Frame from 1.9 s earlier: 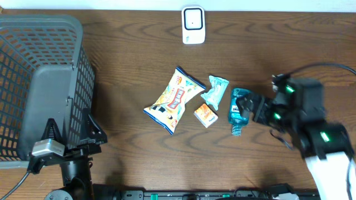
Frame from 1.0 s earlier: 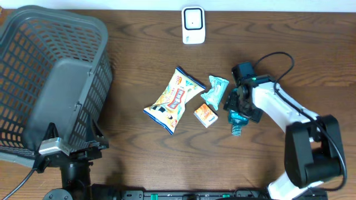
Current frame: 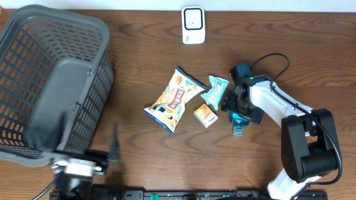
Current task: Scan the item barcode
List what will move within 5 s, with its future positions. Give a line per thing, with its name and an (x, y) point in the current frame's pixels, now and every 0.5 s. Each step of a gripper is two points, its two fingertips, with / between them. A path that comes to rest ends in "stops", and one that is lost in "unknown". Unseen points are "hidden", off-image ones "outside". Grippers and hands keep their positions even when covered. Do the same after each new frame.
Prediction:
grey plastic basket: (51, 86) (51, 86) (51, 86) (40, 86) (37, 85) (37, 84) (27, 76) stops
robot's left gripper: (72, 111)/(118, 122) (121, 92)/(149, 110) (118, 68)/(146, 78) (88, 70)/(120, 69) (88, 69)/(119, 69) (91, 51)/(122, 53) (56, 49)/(90, 47) (45, 33)/(92, 41) (48, 103)/(110, 117) (48, 133)/(114, 147) (49, 131)/(114, 147)
robot's right gripper: (228, 110)/(252, 118) (227, 110)/(251, 119) (227, 110)/(250, 119) (227, 111)/(251, 119) (225, 111)/(250, 119) (225, 112)/(249, 119) (225, 112)/(249, 119) (225, 112)/(249, 119) (228, 110)/(247, 116) (227, 99)/(250, 107) (237, 99)/(251, 104)

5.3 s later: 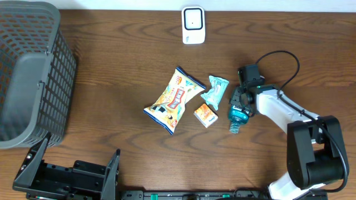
blue mouthwash bottle: (240, 109) (229, 105) (230, 98) (231, 91) (241, 119) (232, 102) (224, 86) (224, 80) (225, 78) (224, 80) (220, 77)
robot's left gripper: (49, 135)/(115, 150) (49, 135)/(115, 150) (52, 129)/(115, 145) (52, 129)/(115, 145) (52, 129)/(116, 145) (52, 129)/(116, 145) (52, 129)/(116, 145) (52, 129)/(115, 145) (53, 127)/(116, 144) (35, 102)/(85, 100) (58, 109)/(94, 103)
robot's right gripper: (233, 99)/(248, 104) (221, 91)/(225, 100) (221, 89)/(220, 97) (225, 82)/(223, 74) (238, 143)/(234, 112) (228, 106)/(224, 88) (213, 68)/(211, 81) (213, 65)/(212, 84) (215, 63)/(214, 84) (216, 64)/(214, 82) (214, 61)/(218, 66)

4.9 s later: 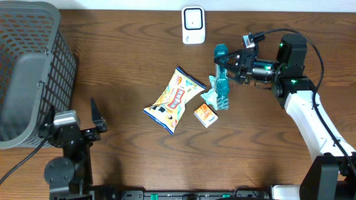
blue mouthwash bottle: (222, 76) (212, 80) (205, 46) (197, 33) (209, 35) (277, 66) (341, 97) (349, 104) hidden (349, 106) (349, 106)
robot's left gripper: (54, 106)/(92, 99) (63, 112)/(97, 106) (63, 111)/(97, 106) (73, 128)/(105, 124) (82, 154)/(112, 151) stops
robot's right gripper: (215, 60)/(217, 67) (202, 69)/(216, 70) (198, 32)/(214, 34) (187, 18)/(201, 20) (200, 25)/(215, 29) (310, 44)/(327, 52) (348, 87)/outside (347, 63)/outside (246, 35)/(271, 48) (205, 69)/(225, 71) (205, 85)/(218, 88)

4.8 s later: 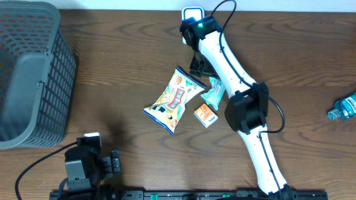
small teal packet: (215, 92) (215, 94) (210, 86) (194, 66) (171, 62) (167, 68) hidden hidden hidden (196, 7) (224, 5)
robot's right gripper: (203, 77)/(219, 80) (209, 91)/(219, 93) (209, 85)/(209, 85) (191, 61)/(191, 61) (167, 66)/(167, 66) (159, 68)/(159, 68) (184, 49)/(184, 49) (184, 8)/(185, 8) (192, 13)/(192, 13) (193, 8)/(193, 8) (226, 13)/(226, 13)

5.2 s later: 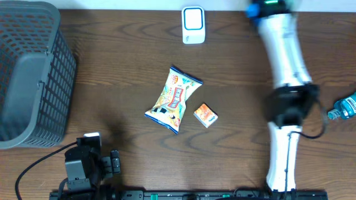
small teal packet: (288, 3) (332, 76) stops
yellow snack bag with blue edges: (174, 99) (174, 99) (174, 99) (174, 99) (175, 98) (183, 96) (192, 94) (199, 92) (207, 87) (214, 83) (212, 75)
robot's right gripper: (299, 26)/(300, 26) (332, 66)/(351, 73) (295, 42)/(319, 58) (180, 81)/(204, 83) (168, 97)/(193, 98) (180, 100)/(180, 100) (183, 94)/(183, 94) (203, 97)/(203, 97) (192, 94)/(192, 94) (222, 81)/(222, 81) (223, 75)/(223, 75)

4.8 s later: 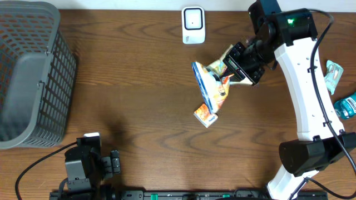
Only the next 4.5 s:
yellow snack bag with blue edges: (218, 80) (203, 67) (167, 73) (157, 79) (171, 86) (197, 99) (201, 99) (197, 67) (195, 47) (187, 39)
robot's right gripper: (224, 79)/(224, 79) (207, 63)/(207, 63) (163, 80)/(163, 80) (147, 83)/(147, 83) (161, 95)/(161, 95) (197, 109)/(197, 109) (201, 99)/(201, 99) (198, 61)/(198, 61) (198, 34)/(198, 34) (190, 40)/(190, 40)

